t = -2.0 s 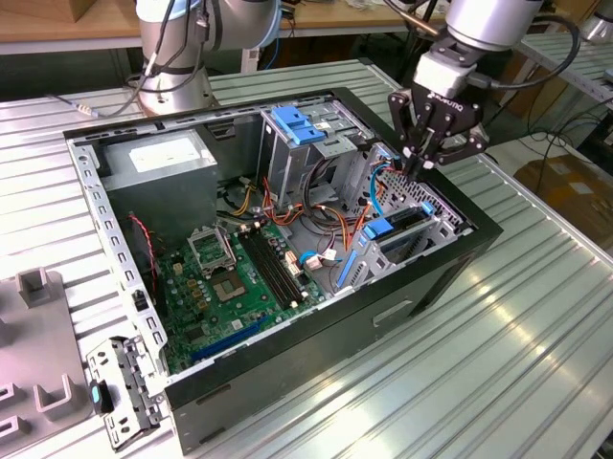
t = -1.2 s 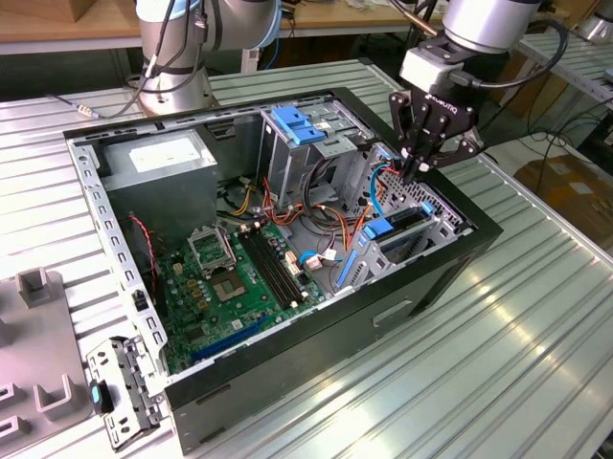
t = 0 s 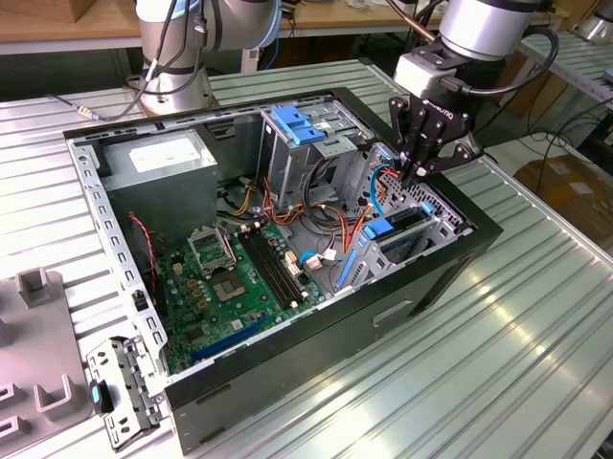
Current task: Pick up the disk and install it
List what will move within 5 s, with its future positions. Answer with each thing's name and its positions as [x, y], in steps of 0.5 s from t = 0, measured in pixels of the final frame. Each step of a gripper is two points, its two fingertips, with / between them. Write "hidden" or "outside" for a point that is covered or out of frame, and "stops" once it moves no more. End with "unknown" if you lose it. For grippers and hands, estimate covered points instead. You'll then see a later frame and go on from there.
multicoloured power cable: [390, 177] [390, 177] [390, 177] [390, 178] [390, 182] [391, 188] stops
gripper: [409, 179]/[412, 182] [409, 179]/[412, 182] [409, 179]/[412, 182] [408, 179]/[411, 182] [412, 184]/[415, 187] [412, 196]/[415, 199] [413, 201]/[417, 205] stops

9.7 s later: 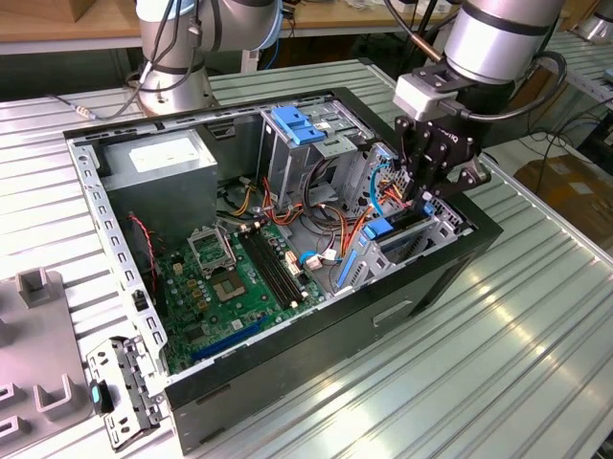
gripper: [411, 197]/[418, 204] [415, 200]/[415, 200] [415, 200]/[415, 200] [414, 200]/[415, 200] [408, 203]/[409, 203] [411, 188]/[411, 188] [411, 182]/[412, 183] [411, 173]/[412, 174] [401, 162]/[401, 163] [396, 155]/[396, 155] [395, 155]/[395, 155]

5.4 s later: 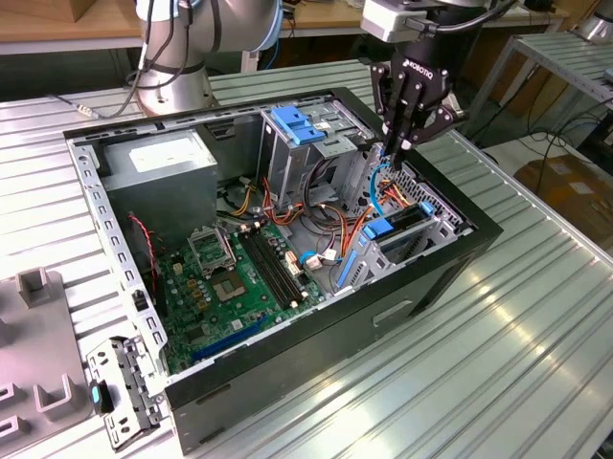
blue SATA cable: [377, 185] [377, 185] [376, 186] [376, 187] [376, 188] [376, 189] [377, 191] [378, 194] stops
gripper: [391, 154]/[397, 158] [388, 158]/[396, 164] [391, 166]/[395, 169] [391, 169]/[399, 175] [393, 174]/[397, 176] [396, 181]/[400, 183] [395, 187]/[398, 190] [400, 198]/[403, 200] [402, 201]/[405, 204] stops

